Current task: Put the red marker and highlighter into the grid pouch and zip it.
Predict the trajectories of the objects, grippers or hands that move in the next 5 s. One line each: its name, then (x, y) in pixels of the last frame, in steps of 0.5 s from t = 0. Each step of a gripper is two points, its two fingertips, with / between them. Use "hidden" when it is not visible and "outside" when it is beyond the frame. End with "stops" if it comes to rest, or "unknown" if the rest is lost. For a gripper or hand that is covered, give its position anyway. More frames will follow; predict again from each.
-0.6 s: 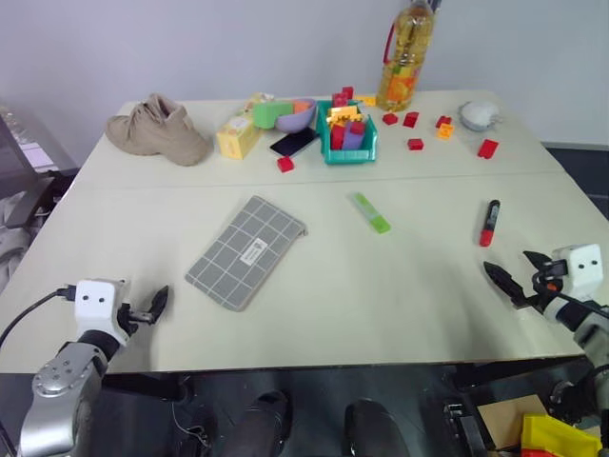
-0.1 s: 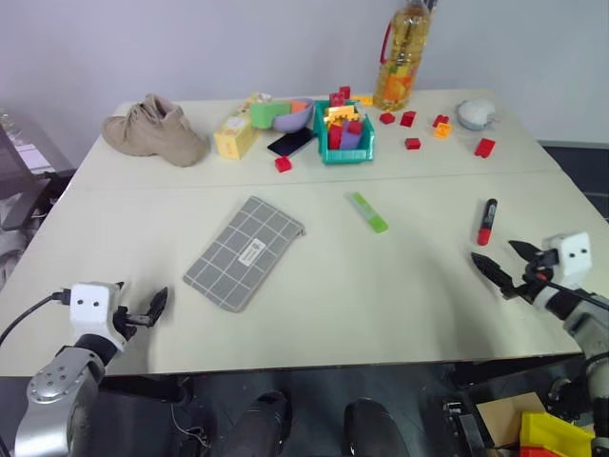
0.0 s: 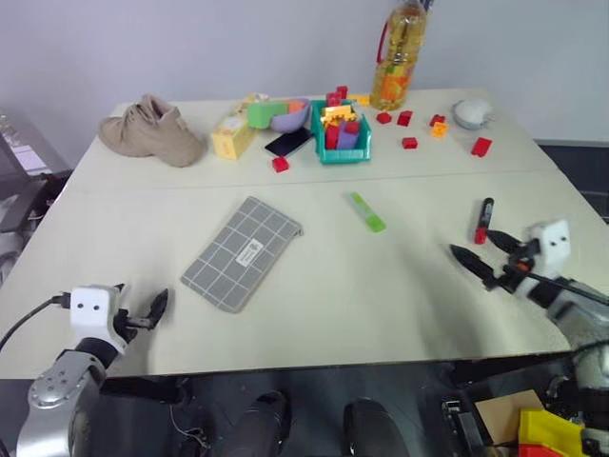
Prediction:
gray grid pouch: (242, 254) (236, 255) (231, 256) (232, 255) (237, 242) (256, 230) (269, 224) (276, 221) (279, 217) (283, 209) (263, 214)
green highlighter: (366, 211) (363, 211) (359, 211) (357, 210) (357, 210) (354, 208) (355, 208) hidden hidden (358, 210) (356, 209)
black marker with red cap: (483, 221) (480, 219) (476, 218) stops
left gripper: (123, 284)/(167, 288) (148, 286)/(188, 303) (174, 288)/(208, 317) (219, 254)/(240, 284) (234, 252)/(234, 264) (246, 242)/(248, 251) (256, 237)/(257, 246) (262, 236)/(264, 245) (264, 231)/(266, 239) (266, 224)/(270, 231) (250, 227)/(254, 235)
right gripper: (449, 245)/(485, 230) (355, 243)/(376, 232) (262, 242)/(267, 233) (266, 239)/(272, 231) (286, 222)/(297, 214) (331, 205)/(352, 190) (324, 203)/(343, 190) (314, 207)/(320, 202) (290, 232)/(298, 219) (270, 261)/(281, 226) (352, 216)/(369, 197)

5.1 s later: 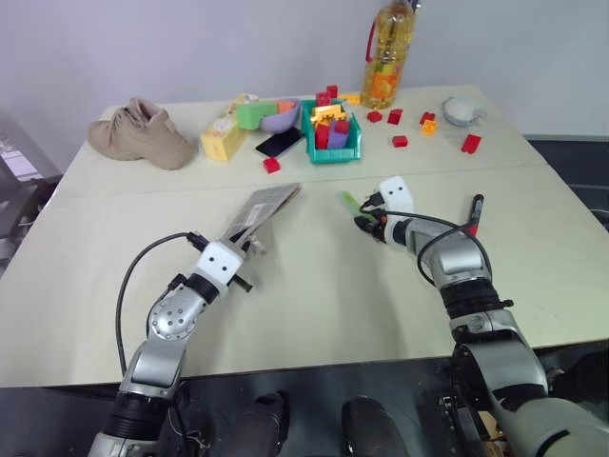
gray grid pouch: (261, 214) (267, 211) (273, 210) (283, 225) (296, 238) (303, 224) (307, 217) (306, 214) (308, 219) (319, 228) (322, 206)
green highlighter: (358, 209) (344, 197) (332, 195) (325, 222) (316, 240) (306, 225) hidden (314, 210) (312, 208) hidden (329, 198)
black marker with red cap: (474, 217) (475, 218) (475, 218) (474, 217) (475, 217) (475, 218) (468, 213) (426, 205) (365, 210) (345, 227) (332, 232)
left gripper: (249, 227)/(253, 235) (249, 224)/(254, 233) (252, 224)/(257, 232) (270, 239)/(272, 248) (288, 251)/(286, 261) (286, 234)/(287, 243) (292, 230)/(293, 239) (287, 226)/(289, 235) (289, 229)/(291, 238) (300, 239)/(301, 248) (299, 220)/(300, 229)
right gripper: (354, 219)/(365, 202) (343, 210)/(355, 196) (334, 210)/(346, 197) (326, 233)/(336, 220) (337, 241)/(349, 222) (403, 219)/(422, 190) (458, 222)/(473, 199) (426, 217)/(432, 202) (372, 219)/(376, 210) (354, 235)/(356, 212) (343, 239)/(353, 196)

